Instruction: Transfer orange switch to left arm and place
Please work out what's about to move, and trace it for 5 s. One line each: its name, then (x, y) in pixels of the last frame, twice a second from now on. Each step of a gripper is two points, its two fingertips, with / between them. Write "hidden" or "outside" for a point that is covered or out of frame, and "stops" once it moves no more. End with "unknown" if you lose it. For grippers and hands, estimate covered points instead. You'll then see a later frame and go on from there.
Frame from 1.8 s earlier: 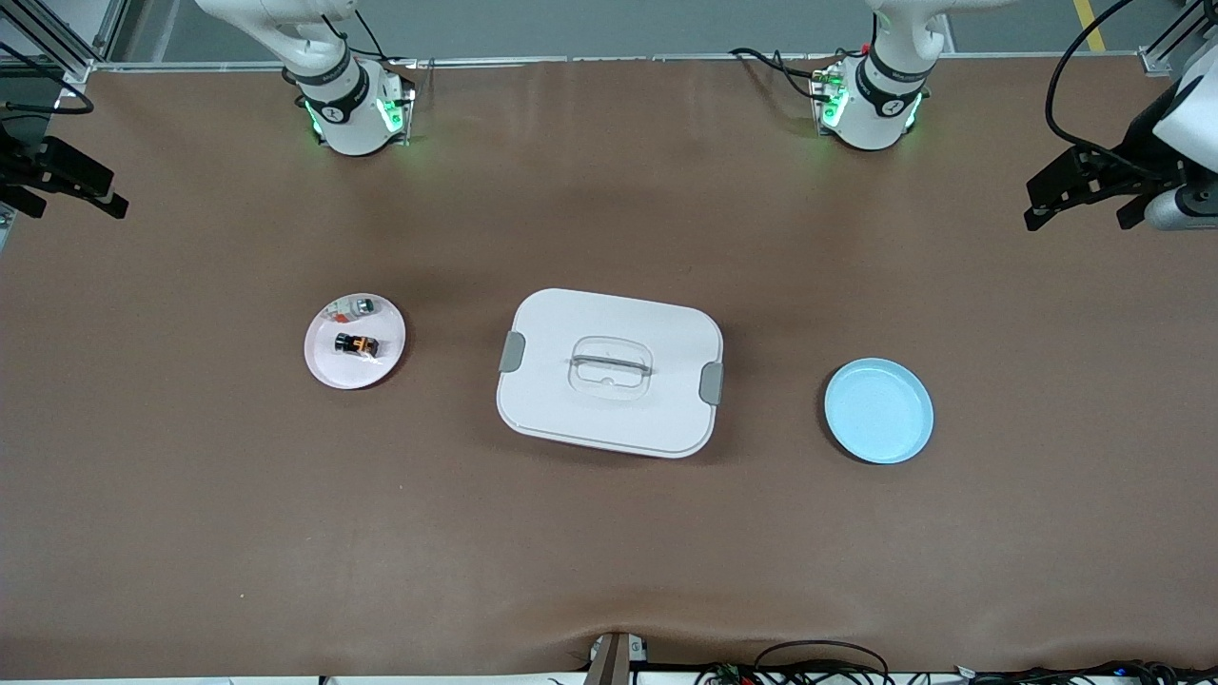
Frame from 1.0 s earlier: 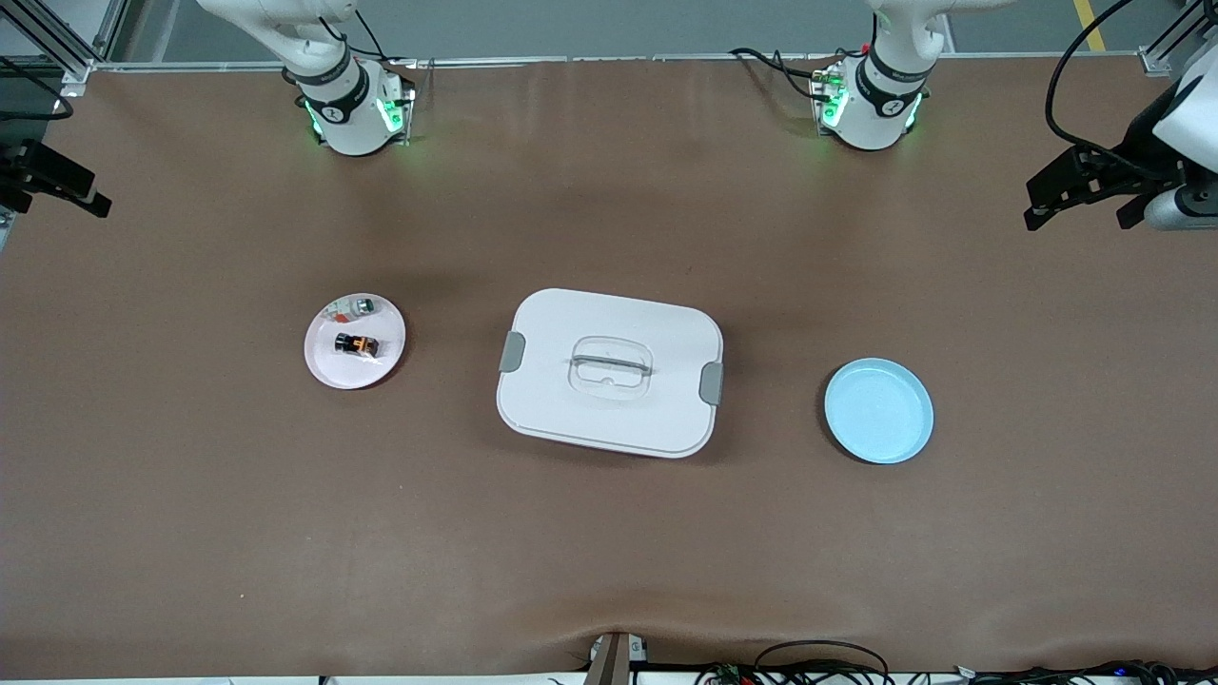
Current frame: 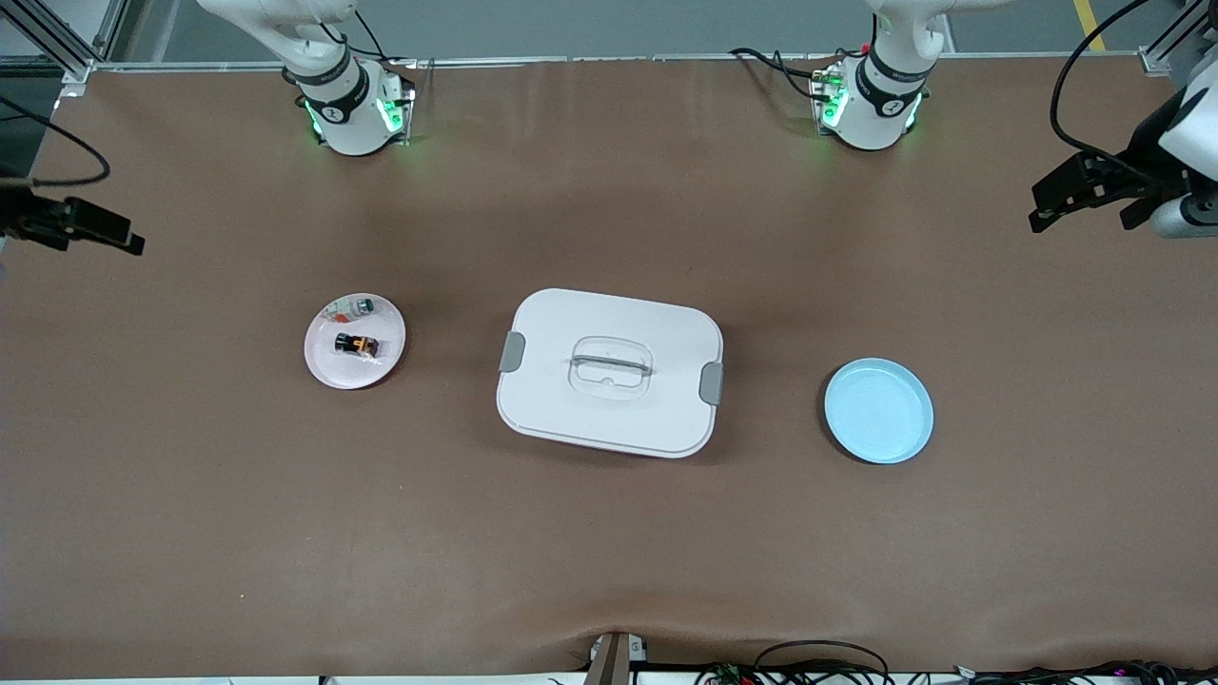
robot's right gripper: (72, 245)/(141, 249) (106, 281)/(168, 288) (193, 325)/(247, 332) (250, 341)/(303, 345) (283, 348)/(335, 353) (303, 348)/(354, 353) (310, 347)/(359, 353) (319, 345)/(367, 352) (323, 342)/(372, 349) (330, 341)/(377, 348) (334, 342)/(374, 349)

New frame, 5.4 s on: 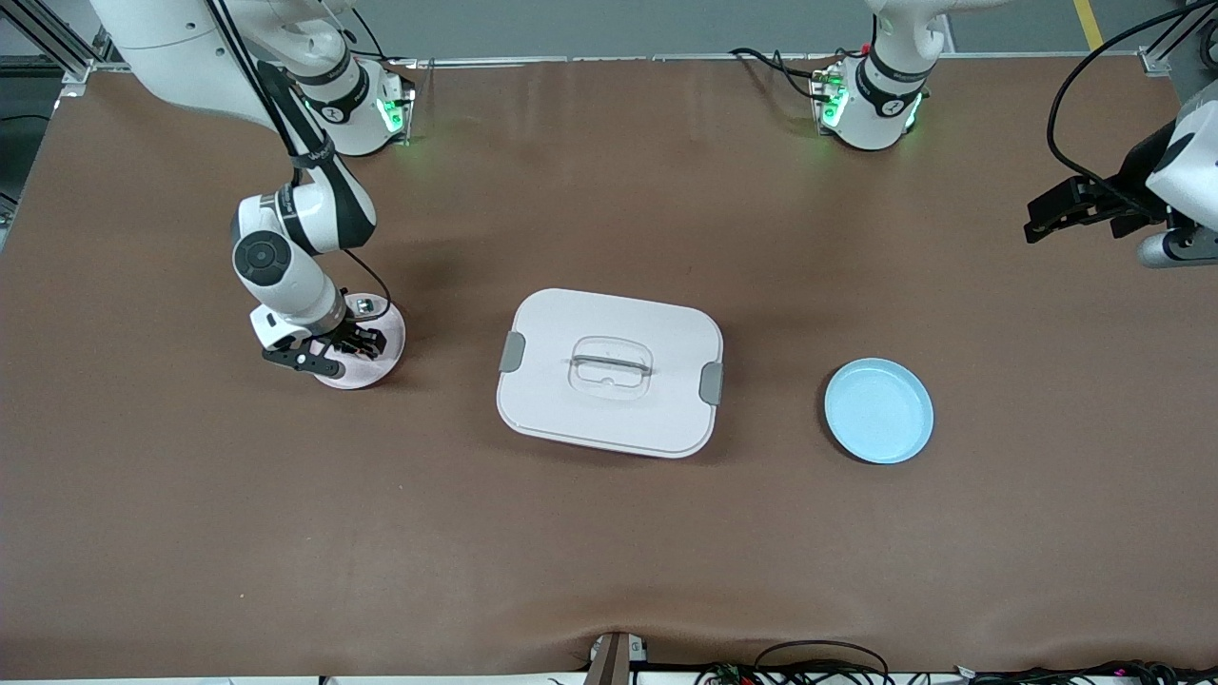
orange and black switch: (356, 344) (353, 341) (397, 336) (473, 333) (551, 351) (622, 359) (676, 354) (697, 348) (697, 347) (698, 347) (709, 351)
robot's left gripper: (1030, 236)/(1109, 231) (1019, 241)/(1098, 238) (943, 266)/(1014, 274) (852, 238)/(912, 264) (767, 253)/(817, 293) (718, 279)/(766, 310) (718, 311)/(765, 332) (698, 328)/(744, 347) (681, 328)/(727, 348) (672, 334)/(701, 348) (677, 339)/(700, 349)
robot's right gripper: (336, 344)/(370, 352) (319, 326)/(353, 341) (370, 310)/(397, 338) (467, 304)/(480, 344) (547, 318)/(552, 363) (636, 331)/(632, 379) (685, 321)/(680, 372) (706, 309)/(701, 360) stops

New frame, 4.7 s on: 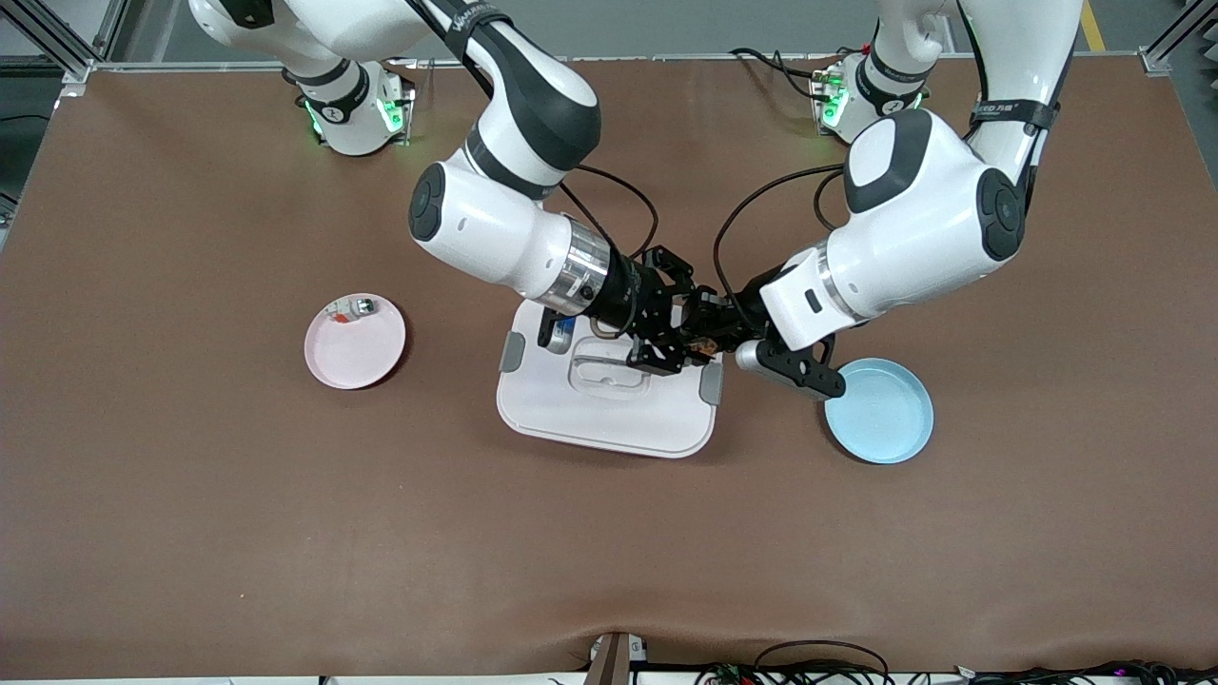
orange and black switch: (698, 348) (717, 354) (806, 365) (878, 374) (912, 383) (919, 389) (904, 397) (890, 406) (882, 410) stops
robot's left gripper: (676, 338)/(699, 348) (697, 350)/(721, 361) (778, 374)/(803, 386) (886, 376)/(908, 395) (912, 374)/(925, 397) (920, 377)/(929, 400) (907, 388)/(914, 411) (890, 401)/(892, 423) (877, 400)/(878, 421) (874, 402)/(874, 423) (874, 397)/(876, 431)
robot's right gripper: (710, 310)/(705, 360) (712, 308)/(706, 365) (701, 304)/(702, 368) (588, 324)/(614, 377) (466, 309)/(513, 346) (364, 293)/(427, 308) (243, 276)/(313, 281) (182, 264)/(253, 269) (135, 259)/(209, 265) (92, 264)/(168, 270) (67, 272)/(142, 277)

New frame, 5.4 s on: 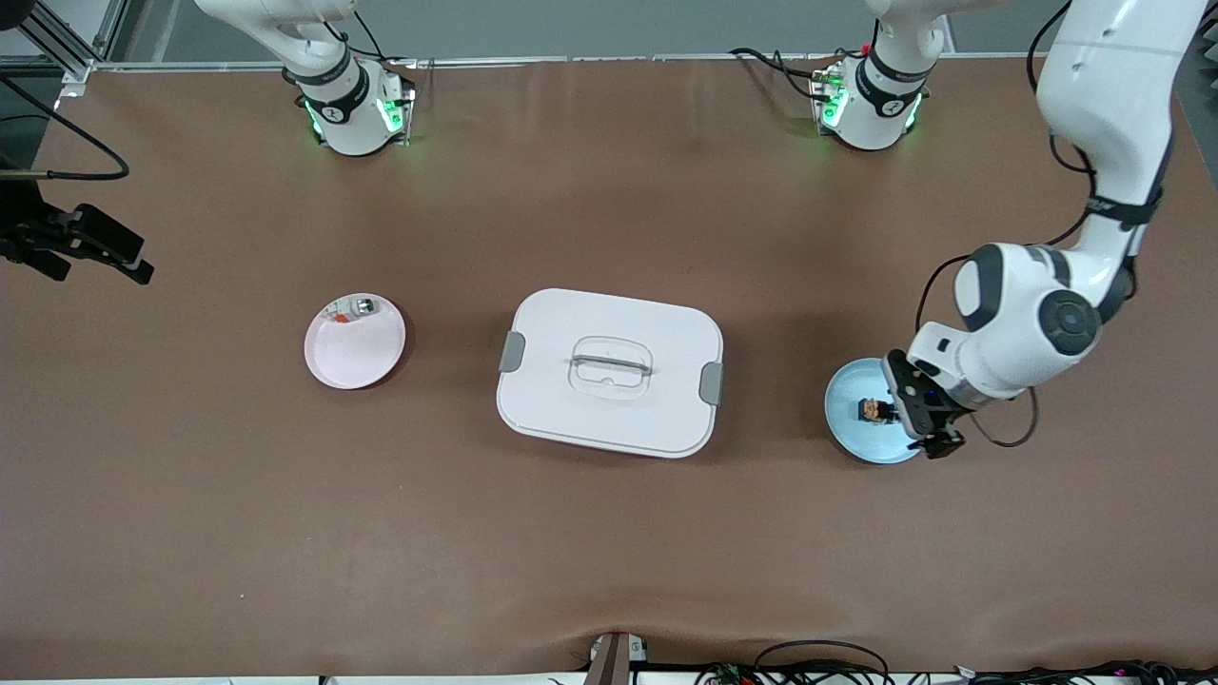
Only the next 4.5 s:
robot's left gripper: (894, 394)/(913, 445) (944, 377)/(996, 422) (971, 351)/(1041, 363) (1004, 312)/(1081, 316) (1018, 281)/(1099, 284) (1050, 243)/(1136, 243) (1050, 210)/(1137, 210) (1052, 200)/(1140, 201) (1053, 200)/(1140, 200) (1050, 188)/(1138, 188)
robot's right gripper: (69, 273)/(147, 277) (59, 271)/(137, 275) (41, 263)/(120, 268) (63, 265)/(138, 271) (53, 249)/(130, 254) (54, 233)/(131, 238) (63, 205)/(140, 209) (62, 193)/(140, 197) stops

